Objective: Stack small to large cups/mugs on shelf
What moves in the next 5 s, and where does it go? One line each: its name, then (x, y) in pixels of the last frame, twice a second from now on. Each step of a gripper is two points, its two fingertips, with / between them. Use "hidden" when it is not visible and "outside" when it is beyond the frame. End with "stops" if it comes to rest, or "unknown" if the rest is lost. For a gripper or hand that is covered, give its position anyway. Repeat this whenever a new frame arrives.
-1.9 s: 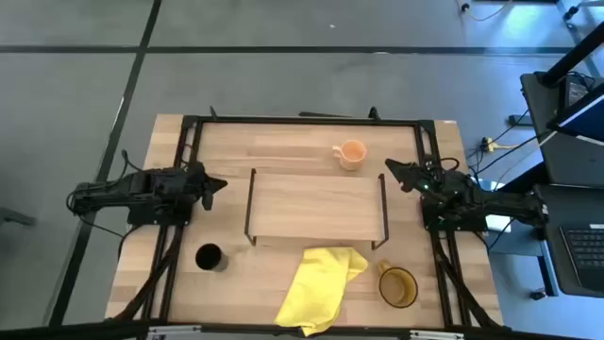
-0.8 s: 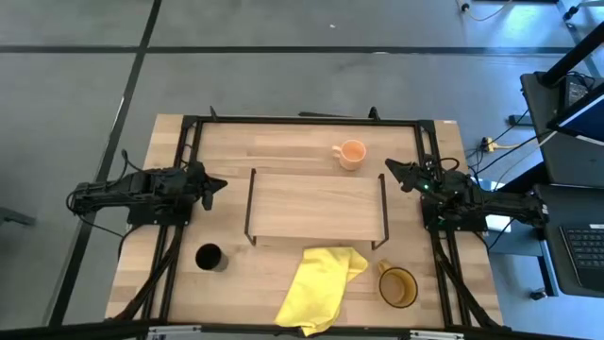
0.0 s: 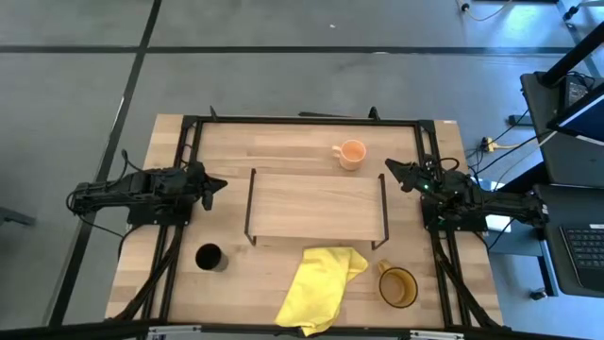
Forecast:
robot's right gripper: (385, 161)/(387, 160) (395, 149)/(394, 150) (396, 148)/(393, 151) (396, 149)/(395, 149) (409, 140)/(412, 136) (399, 133)/(407, 128) (377, 142)/(386, 138) (363, 150)/(370, 147) (359, 152)/(368, 148) (357, 152)/(364, 148) (359, 151)/(361, 150)

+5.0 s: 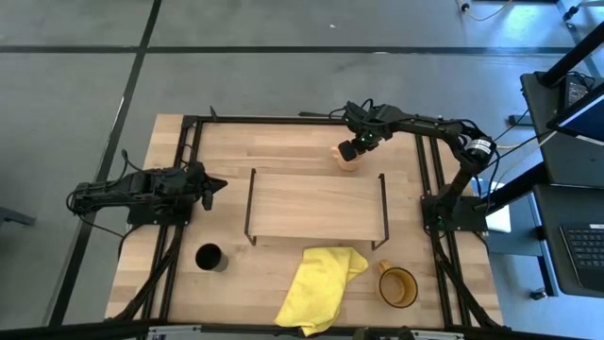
pink mug: (349, 156) (348, 154) (355, 138) (348, 155) (351, 194) (357, 201) (359, 206) (360, 204) (360, 207) stops
robot's right gripper: (359, 151)/(361, 150) (359, 146)/(359, 146) (367, 128)/(368, 127) (359, 142)/(360, 141) (355, 178)/(355, 177) (358, 187)/(357, 185) (360, 195)/(359, 193) (358, 185)/(357, 183) (358, 192)/(357, 189) stops

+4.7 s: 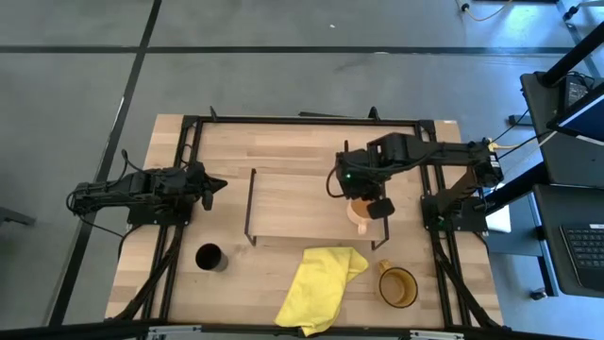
robot's right gripper: (360, 196)/(358, 192) (349, 188)/(346, 177) (337, 190)/(334, 179) (355, 178)/(359, 167) (392, 237)/(398, 230) (422, 273)/(429, 264) (418, 282)/(423, 273) (408, 282)/(414, 274) (403, 279)/(410, 272) (407, 279)/(409, 276) (409, 278)/(410, 278)

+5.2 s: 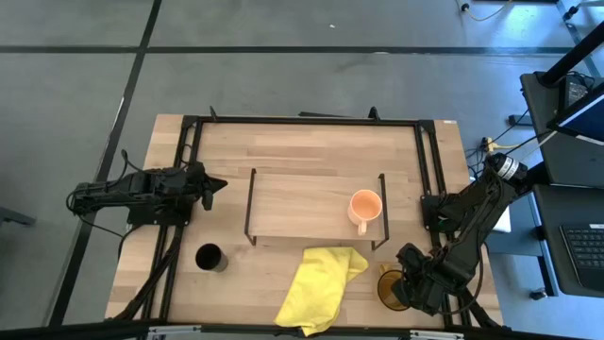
amber glass mug: (394, 288) (392, 289) (374, 288) stops
robot's right gripper: (409, 278)/(410, 278) (410, 283)/(410, 282) (387, 285)/(389, 284) (391, 279)/(392, 278) (389, 270)/(394, 267) (388, 296)/(389, 295) (388, 316)/(388, 307) (390, 310)/(387, 301) (389, 309)/(387, 301) (375, 304)/(372, 295) (405, 312)/(398, 305)

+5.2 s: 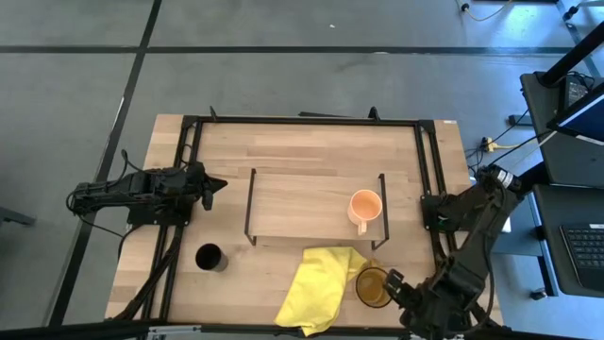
robot's right gripper: (408, 314)/(400, 308) (393, 315)/(386, 309) (386, 316)/(380, 309) (376, 314)/(371, 307) (364, 297)/(361, 289) (360, 298)/(356, 290) (370, 260)/(366, 253) (391, 265)/(391, 257) (390, 281)/(392, 273) (393, 290)/(395, 282) (387, 311)/(389, 303)

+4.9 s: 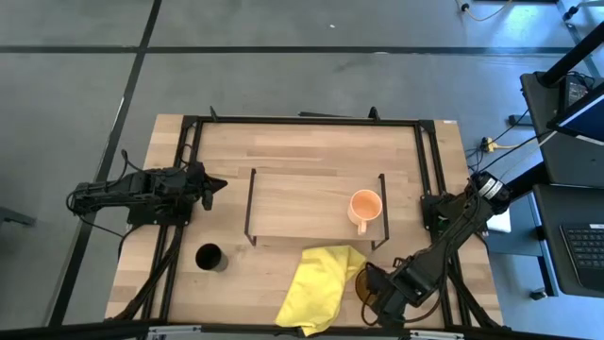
robot's right gripper: (390, 305)/(392, 297) (371, 312)/(372, 304) (364, 308)/(363, 299) (354, 305)/(351, 296) (376, 291)/(372, 283) (384, 297)/(386, 288) (392, 282)/(400, 280) (379, 274)/(386, 271) (404, 242)/(411, 240) (415, 275)/(420, 273) (395, 271)/(399, 269)

